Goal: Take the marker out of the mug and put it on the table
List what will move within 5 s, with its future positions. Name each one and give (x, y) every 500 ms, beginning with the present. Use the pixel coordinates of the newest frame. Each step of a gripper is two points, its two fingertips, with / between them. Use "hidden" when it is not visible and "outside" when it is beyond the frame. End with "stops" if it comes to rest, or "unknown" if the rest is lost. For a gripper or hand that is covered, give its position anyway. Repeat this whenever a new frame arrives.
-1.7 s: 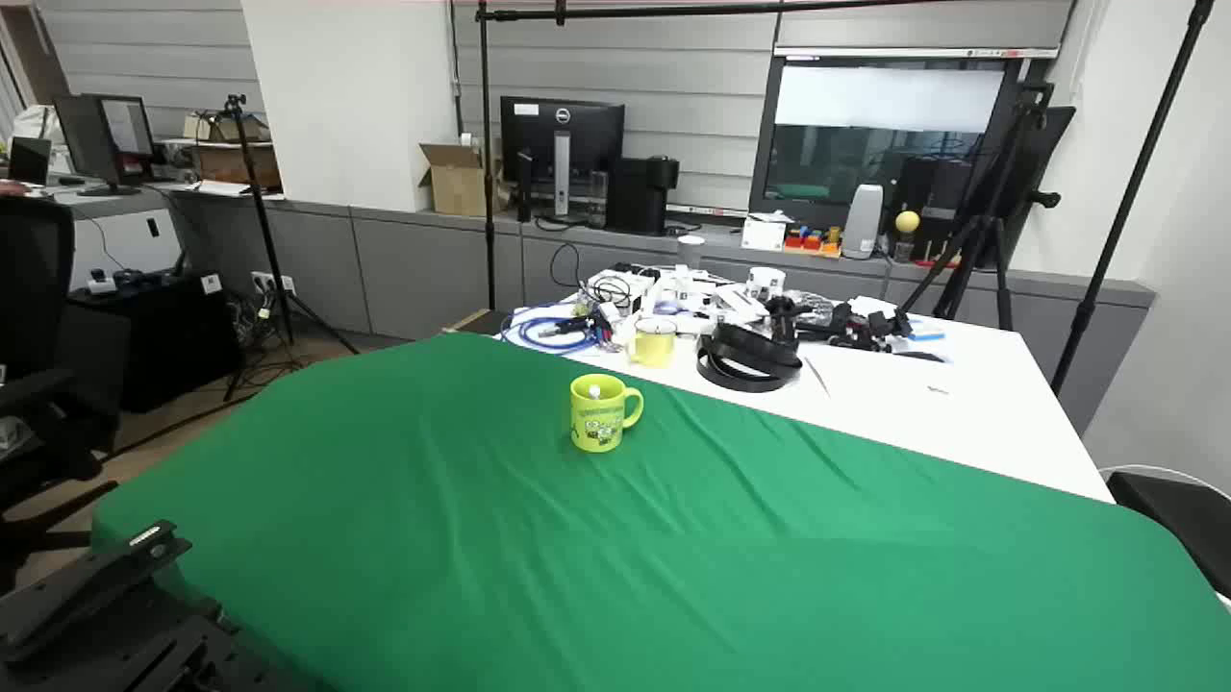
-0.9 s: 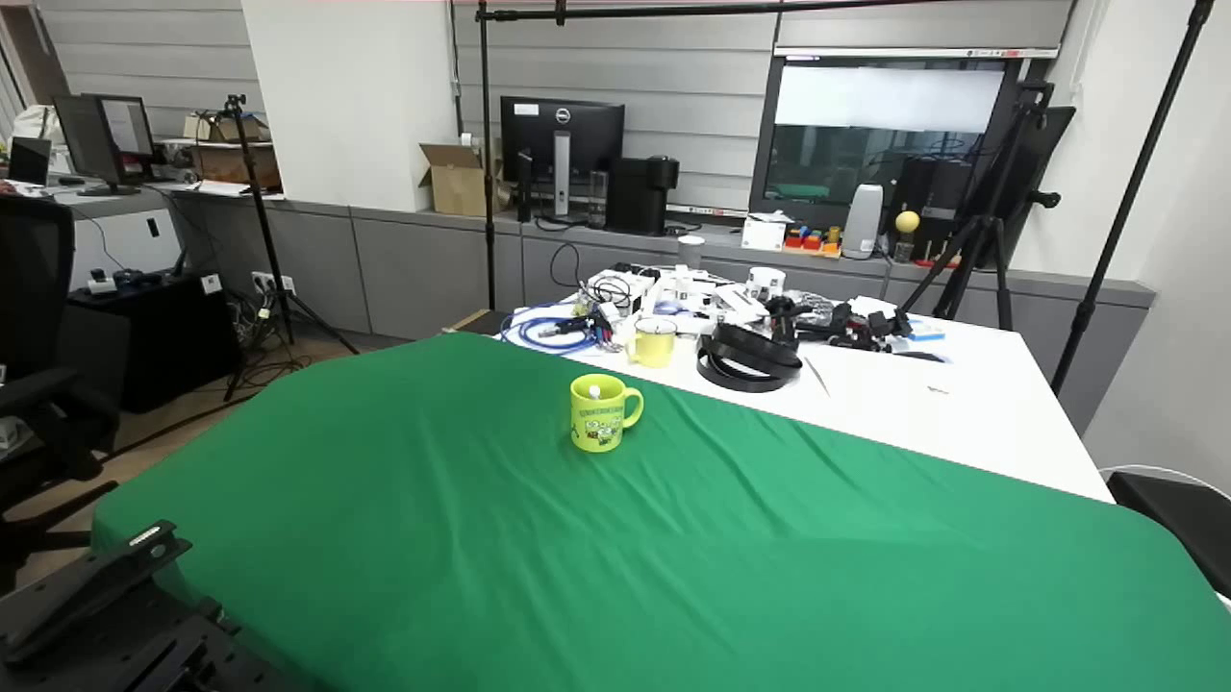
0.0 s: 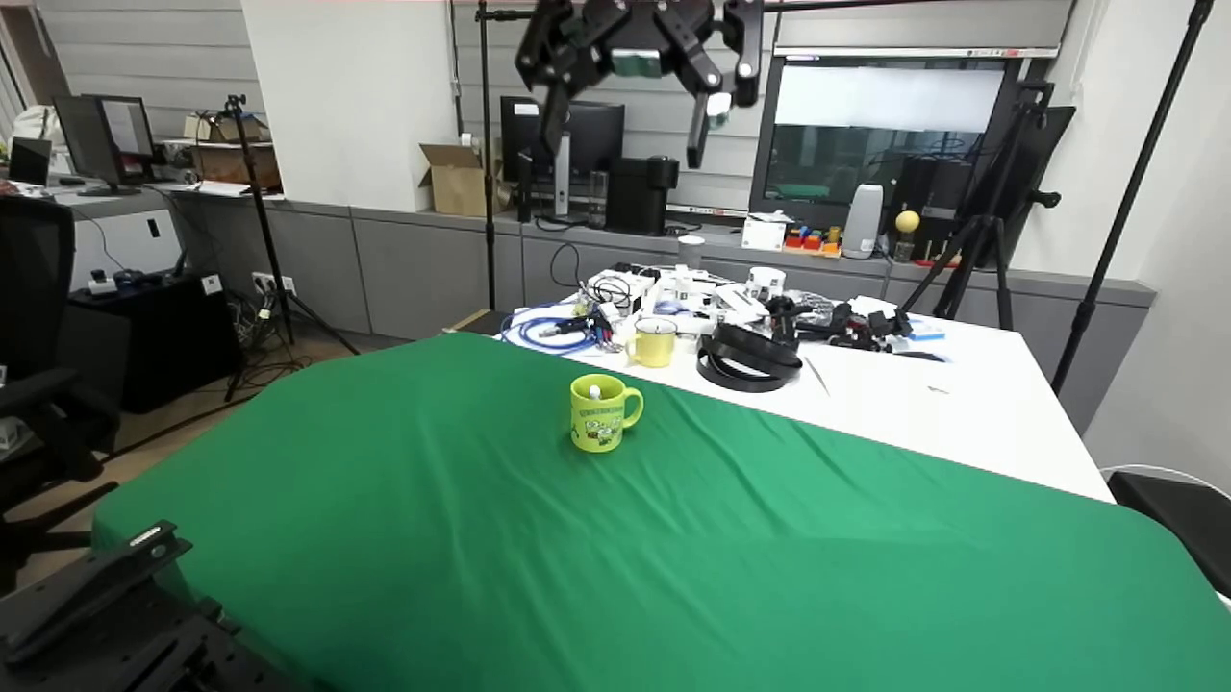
gripper: (689, 160)/(557, 150) (711, 196)/(602, 186) (712, 194)/(603, 185) (719, 218)/(623, 211) (679, 271)/(603, 263) (659, 285)/(589, 279) (661, 328)/(592, 322) (659, 366)/(595, 360) (657, 370)/(594, 365) (657, 351)/(595, 346) (649, 357)/(588, 353)

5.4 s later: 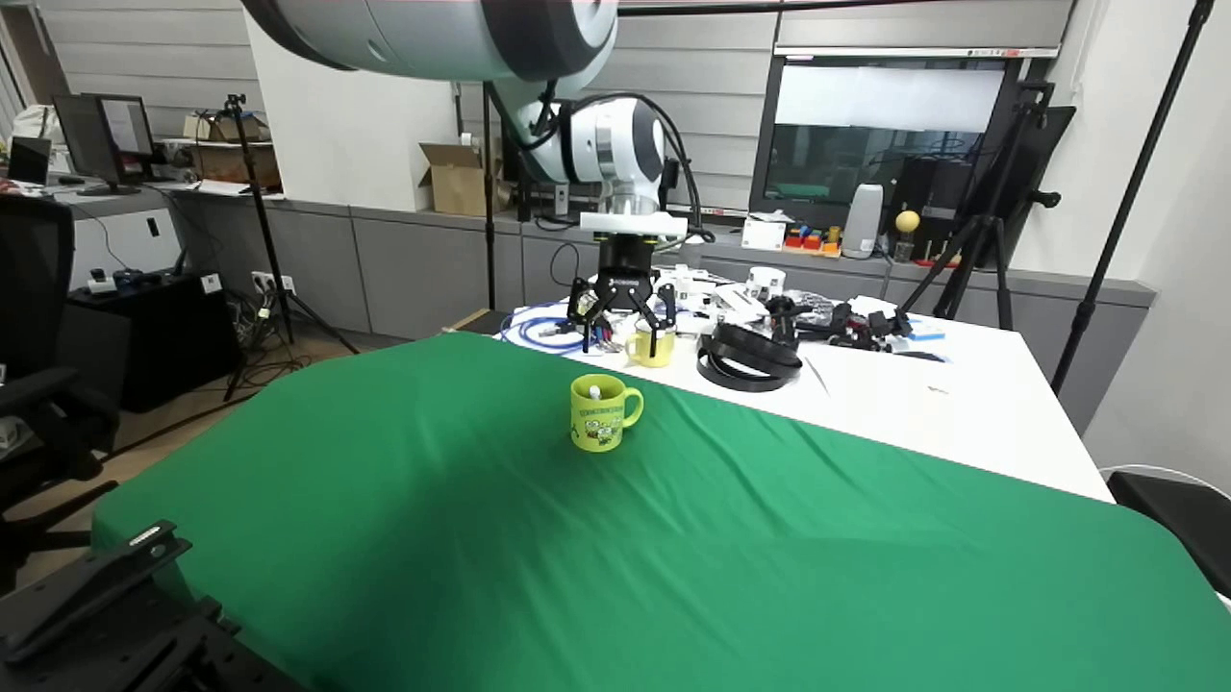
gripper: (650, 356)/(589, 353) (645, 364)/(585, 360) (630, 378)/(571, 374) (626, 389)/(565, 380) (626, 395)/(565, 387) (627, 394)/(566, 386) (626, 397)/(565, 388) (631, 396)/(571, 389) (638, 389)/(580, 385) (629, 385)/(572, 382) (627, 389)/(571, 387)

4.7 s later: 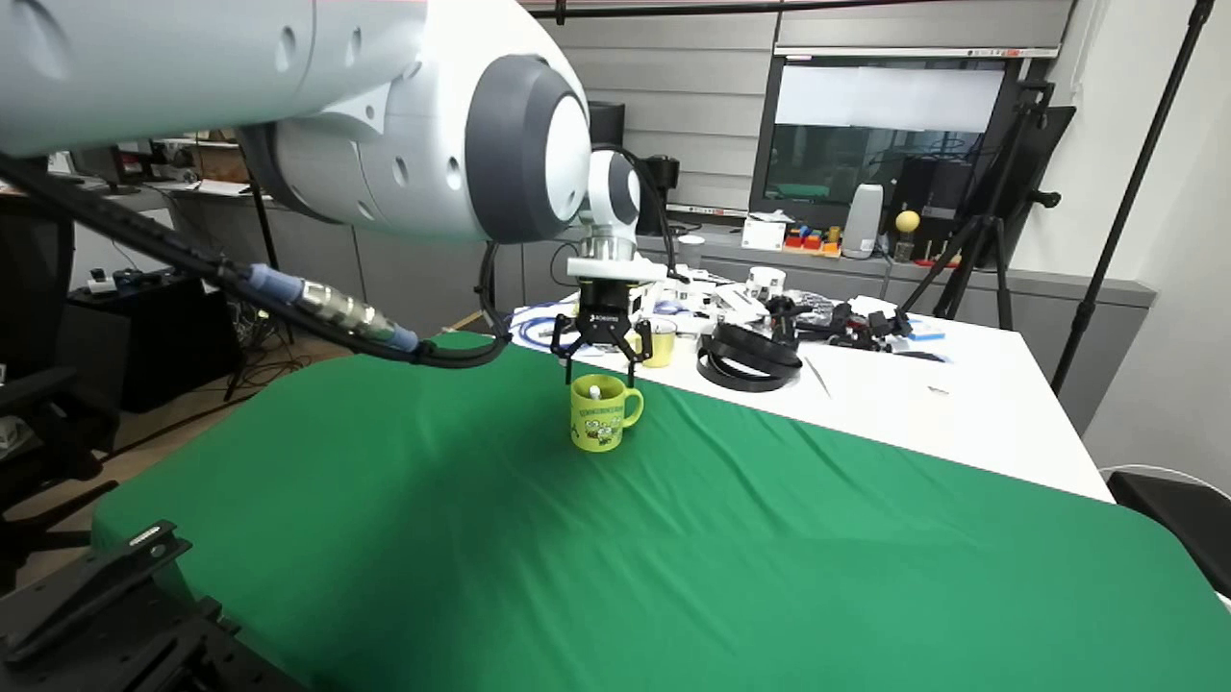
white marker with blue cap: (594, 411) (594, 411) (591, 409) (592, 403) (595, 383) (596, 340) (563, 361) (533, 383) (521, 380) (509, 371) (485, 371)
gripper: (628, 387)/(571, 384) (623, 392)/(573, 390) (615, 396)/(592, 395) (610, 398)/(597, 397) (613, 366)/(600, 365) (619, 315)/(606, 314) (594, 323)/(581, 320) (563, 371)/(552, 368) (553, 367)/(545, 367) (548, 360)/(545, 360) (516, 356)/(517, 357)

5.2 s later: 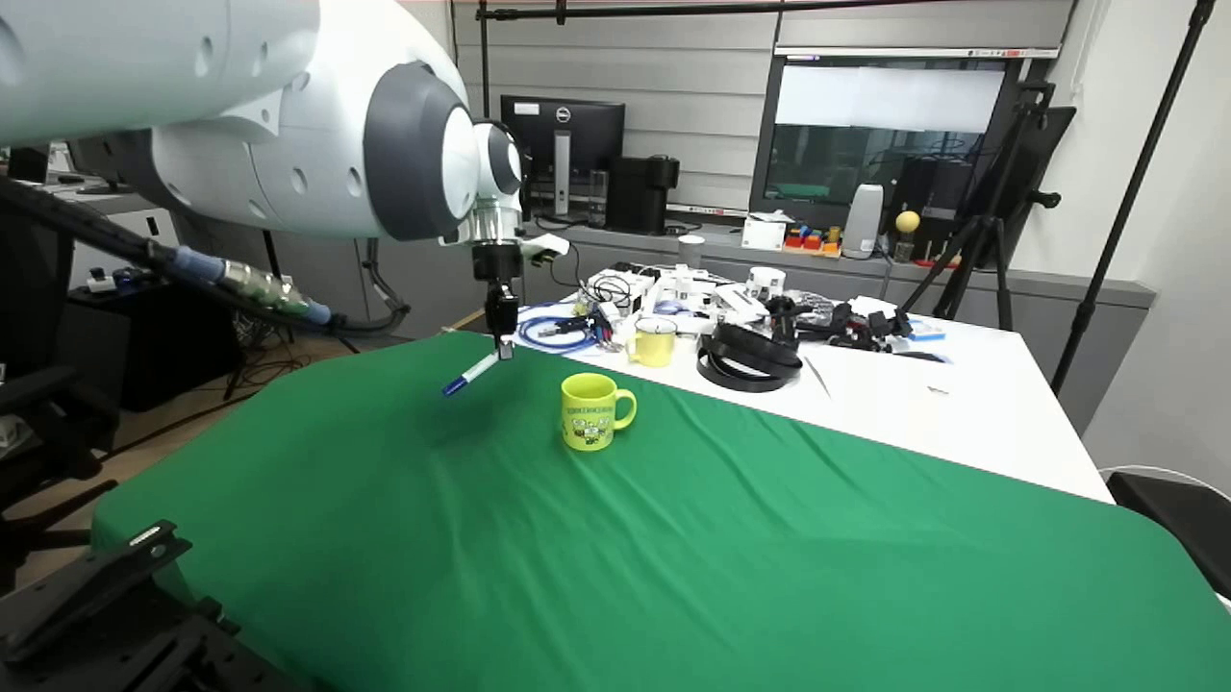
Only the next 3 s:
white marker with blue cap: (475, 371) (477, 371) (477, 371) (470, 377) (454, 395) (450, 423) (454, 427)
gripper: (504, 357)/(506, 358) (505, 357)/(508, 358) (504, 355)/(507, 356) (491, 359)/(496, 361) (479, 379)/(484, 382) (469, 385)/(477, 390) (474, 326)/(493, 335)

